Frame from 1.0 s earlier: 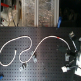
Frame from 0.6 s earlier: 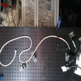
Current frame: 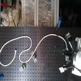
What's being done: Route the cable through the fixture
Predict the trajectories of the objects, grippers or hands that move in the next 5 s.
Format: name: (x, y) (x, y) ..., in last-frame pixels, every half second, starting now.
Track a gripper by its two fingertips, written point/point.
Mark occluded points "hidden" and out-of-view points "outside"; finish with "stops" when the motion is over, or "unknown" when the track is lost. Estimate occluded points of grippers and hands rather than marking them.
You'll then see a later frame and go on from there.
white cable with red band: (29, 48) (29, 48) (29, 48) (28, 47) (29, 48) (29, 48) (28, 47) stops
robot gripper: (68, 53)/(67, 53) (67, 53)/(66, 54) (65, 51)/(63, 52) (62, 49)/(61, 50) (63, 52)/(62, 52) (62, 50)/(61, 51) (62, 48)/(61, 48) (62, 47)/(60, 47) (62, 47)/(61, 47) (62, 47)/(60, 47) (61, 47)/(60, 47)

